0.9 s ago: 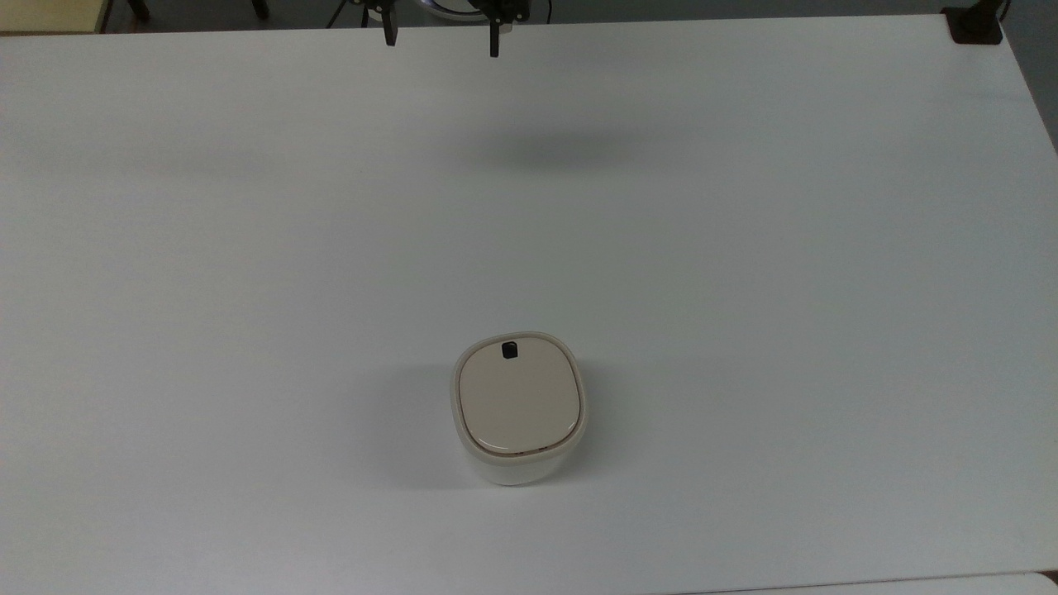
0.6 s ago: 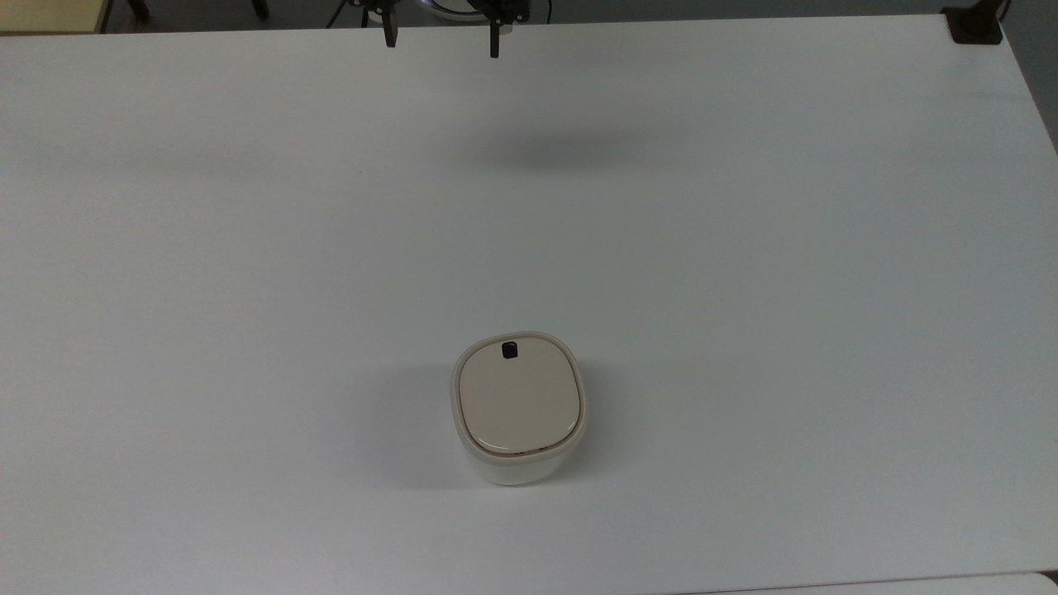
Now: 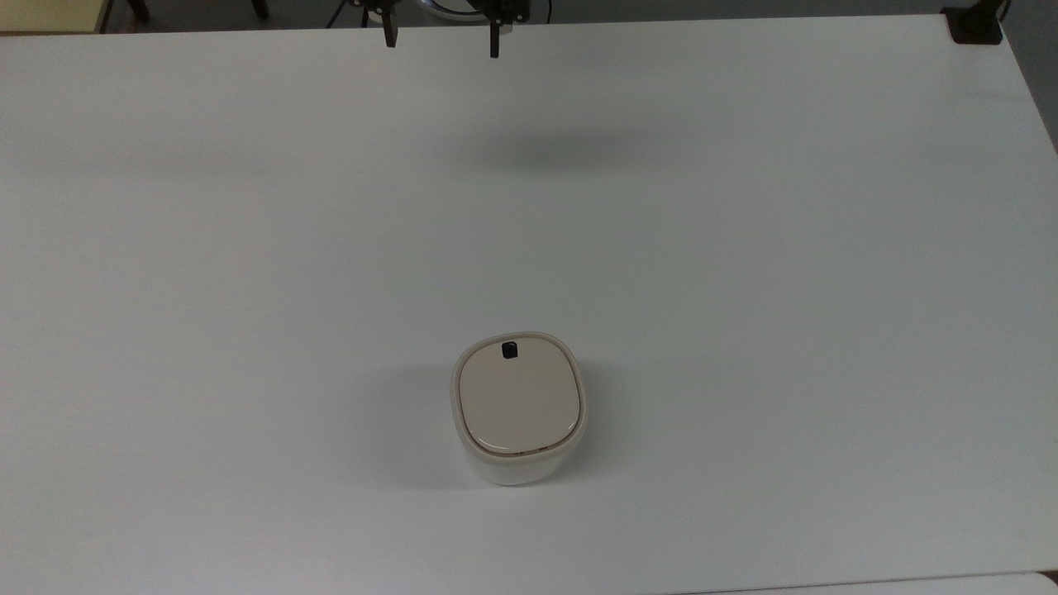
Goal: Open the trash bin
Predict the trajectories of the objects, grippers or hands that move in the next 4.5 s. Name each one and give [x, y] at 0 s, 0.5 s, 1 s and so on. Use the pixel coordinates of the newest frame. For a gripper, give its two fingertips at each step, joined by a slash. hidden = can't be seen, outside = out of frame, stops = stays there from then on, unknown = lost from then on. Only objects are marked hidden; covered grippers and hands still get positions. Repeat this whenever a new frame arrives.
gripper: [398, 40]/[491, 50] [397, 53]/[490, 45] [430, 139]/[474, 136] [477, 264]/[478, 264] [516, 338]/[516, 338] [527, 361]/[528, 362] [506, 361]/[507, 361] [455, 236]/[473, 244] [395, 40]/[480, 69] [376, 13]/[470, 22]

